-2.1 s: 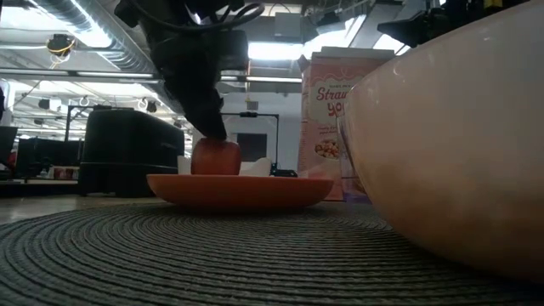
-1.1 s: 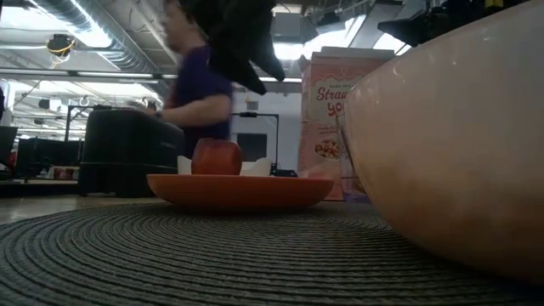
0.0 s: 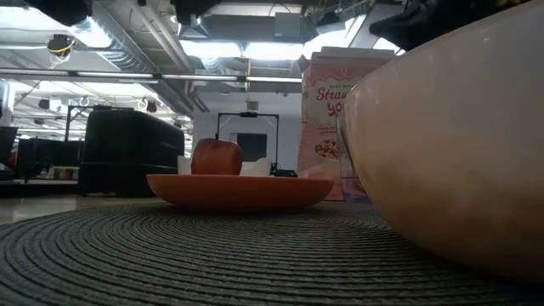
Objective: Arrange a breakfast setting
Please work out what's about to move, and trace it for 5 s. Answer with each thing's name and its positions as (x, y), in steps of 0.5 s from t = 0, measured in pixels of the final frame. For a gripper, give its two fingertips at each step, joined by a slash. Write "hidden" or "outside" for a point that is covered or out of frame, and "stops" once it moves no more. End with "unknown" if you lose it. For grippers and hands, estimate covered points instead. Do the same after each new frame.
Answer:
gold spoon: (350, 158) (350, 158) (350, 158) (350, 158) (350, 158) (349, 156) (348, 155) (347, 139) (346, 108) (343, 70) (328, 46)
robot's right gripper: (369, 22)/(369, 21) (335, 54)/(335, 53) (332, 71)/(332, 69) (328, 90)/(331, 89) (324, 100)/(327, 99) (329, 105)/(329, 105) (329, 104)/(329, 104) (332, 89)/(333, 89) (338, 63)/(338, 63) (337, 0)/(337, 0) outside

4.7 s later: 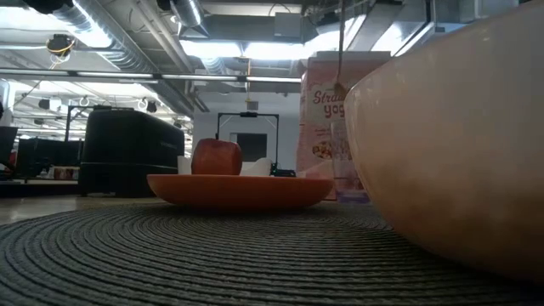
gold spoon: (342, 53) (320, 41) (295, 36) (260, 17) (227, 75) (246, 78) (242, 75) (228, 67) (253, 81) (264, 77) (273, 70)

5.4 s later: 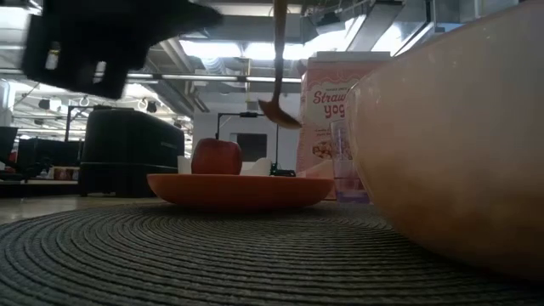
gold spoon: (279, 66) (243, 61) (219, 62) (207, 58) (180, 50) (142, 48) hidden (119, 5) (177, 6) (198, 49) (256, 83)
robot's left gripper: (223, 18)/outside outside outside outside outside outside outside outside outside outside (251, 40)/(239, 44)

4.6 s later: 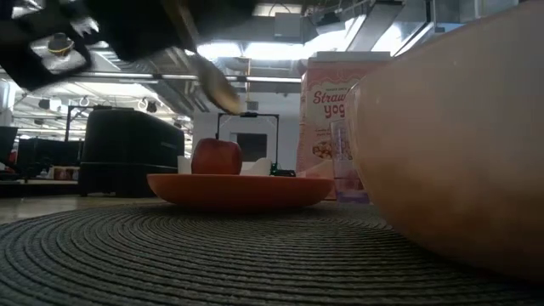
gold spoon: (201, 59) (270, 89) (344, 136) (337, 225) (340, 242) (306, 253) (309, 253) (314, 252) (300, 251) (296, 251) (287, 251)
pink bowl: (463, 144) (463, 144) (463, 144) (461, 143) (460, 142) (459, 142) (459, 142) (459, 143) (464, 144) (470, 151) (474, 153)
robot's left gripper: outside (270, 52)/(259, 56) (302, 160)/(293, 164) (323, 218)/(312, 222) (320, 228)/(300, 235) (312, 248)/(291, 255) (313, 248)/(292, 255) (316, 234)/(294, 241) (333, 235)/(280, 252) (325, 243)/(249, 267) (276, 29)/(196, 54)

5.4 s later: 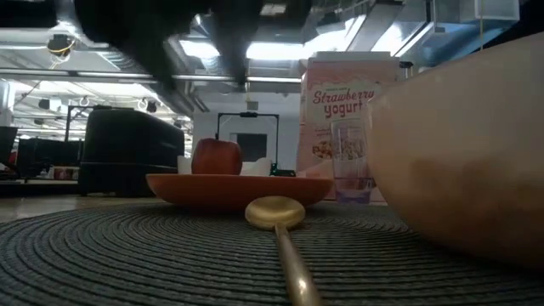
gold spoon: (287, 251) (292, 250) (297, 250) (303, 250) (309, 249) (316, 248) stops
pink bowl: (474, 153) (473, 152) (472, 152) (469, 151) (463, 149) (457, 147) stops
robot's left gripper: (237, 76)/(176, 81) (124, 248)/(84, 259) (105, 256)/(103, 256) (105, 257)/(104, 258) (115, 255)/(115, 255) (122, 226)/(121, 226) outside outside outside outside outside

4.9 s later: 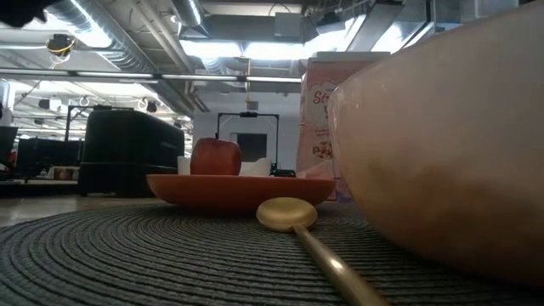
robot's left gripper: outside outside outside outside (159, 1)/(159, 1) (145, 27)/(145, 27) (135, 90)/(135, 90) (136, 95)/(136, 95) stops
robot's right gripper: outside outside outside outside outside (442, 5)/(442, 5) (430, 72)/(429, 72) (441, 84)/(439, 84) stops

